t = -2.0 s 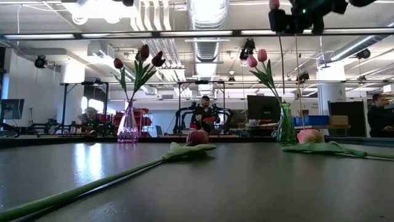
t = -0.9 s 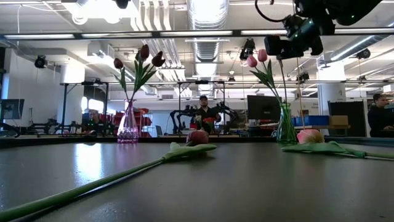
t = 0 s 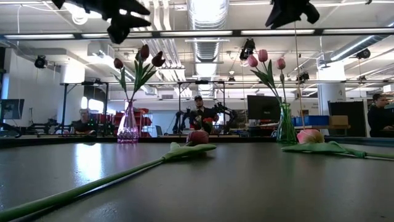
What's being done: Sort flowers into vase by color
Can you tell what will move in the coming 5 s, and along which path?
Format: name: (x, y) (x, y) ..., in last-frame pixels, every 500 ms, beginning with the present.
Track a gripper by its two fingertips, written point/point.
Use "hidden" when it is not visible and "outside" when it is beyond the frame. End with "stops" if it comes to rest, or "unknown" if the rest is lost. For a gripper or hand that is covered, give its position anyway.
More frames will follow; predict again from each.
dark red tulip: (130, 171) (130, 171) (130, 171) (130, 171) (129, 159) (131, 105) (139, 42) (122, 41) (127, 49) (128, 61) (128, 73)
robot's left gripper: (149, 21)/(148, 13) (144, 50)/(145, 47) (178, 115)/(183, 112) (176, 139)/(196, 135) (181, 150)/(188, 149) (178, 75)/(178, 75) (152, 13)/(152, 13) (123, 9)/(123, 9) (130, 21)/(130, 21) (135, 28)/(135, 28) (136, 43)/(137, 43)
robot's right gripper: (267, 27)/(271, 30) (269, 33)/(269, 33) (268, 33)/(269, 33) (270, 24)/(270, 24) (272, 20)/(272, 21) (271, 18)/(271, 18) (266, 9)/(266, 9) outside (245, 0)/(245, 0) stops

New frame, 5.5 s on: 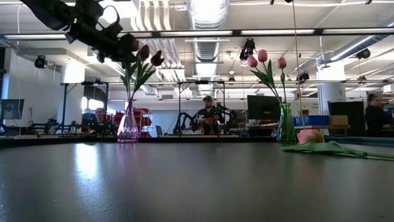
pink tulip: (348, 150) (348, 150) (348, 150) (348, 150) (348, 150) (348, 150) (348, 150) (348, 150) (318, 120) (272, 70) (270, 50)
robot's left gripper: (135, 60)/(137, 60) (132, 65)/(134, 65) (123, 65)/(126, 64) (111, 66)/(117, 65) (101, 59)/(105, 53) (99, 39)/(98, 34) (106, 32)/(106, 32) (109, 37)/(109, 37) stops
robot's right gripper: outside outside outside outside (261, 13)/(261, 14) (313, 61)/(314, 62) (343, 112)/(353, 115) (337, 153)/(349, 152) (297, 119)/(297, 119) (256, 48)/(256, 48) (266, 33)/(266, 33)

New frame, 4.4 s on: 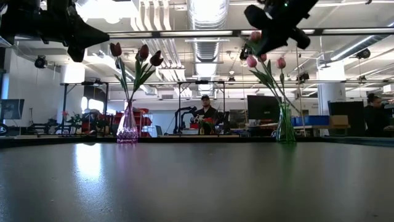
pink tulip: (273, 76) (270, 48) (273, 60) (275, 71) (280, 79) (283, 88) (284, 90) (285, 93) stops
robot's left gripper: (110, 38)/(110, 38) (110, 39)/(110, 39) (110, 40)/(110, 40) (110, 41)/(110, 41) (110, 42)/(110, 42) (110, 43)/(110, 43) (110, 44)/(110, 44) (110, 44)/(110, 44) (110, 44)/(110, 44) (117, 45)/(117, 45) (139, 42)/(139, 42)
robot's right gripper: (258, 57)/(258, 57) (263, 33)/(264, 33) (267, 41)/(267, 41) (267, 51)/(268, 51) (273, 57)/(274, 57) (278, 68)/(278, 68) (281, 76)/(281, 76) (281, 79)/(282, 79) (275, 75)/(283, 75) (285, 58)/(287, 59) (273, 54)/(273, 54)

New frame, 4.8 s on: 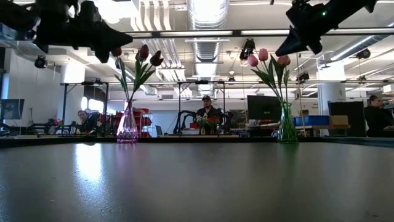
robot's left gripper: (131, 38)/(131, 38) (142, 51)/(142, 51) (130, 66)/(130, 66) (125, 65)/(125, 65) (118, 70)/(118, 70) (107, 63)/(107, 63) (107, 67)/(107, 67) (109, 86)/(109, 86) (109, 92)/(109, 92) stops
robot's right gripper: (277, 55)/(277, 55) (278, 59)/(278, 59) (285, 67)/(285, 67) (297, 64)/(297, 64) (306, 59)/(306, 59) (300, 65)/(300, 65) (300, 71)/(300, 71) (299, 78)/(299, 78) stops

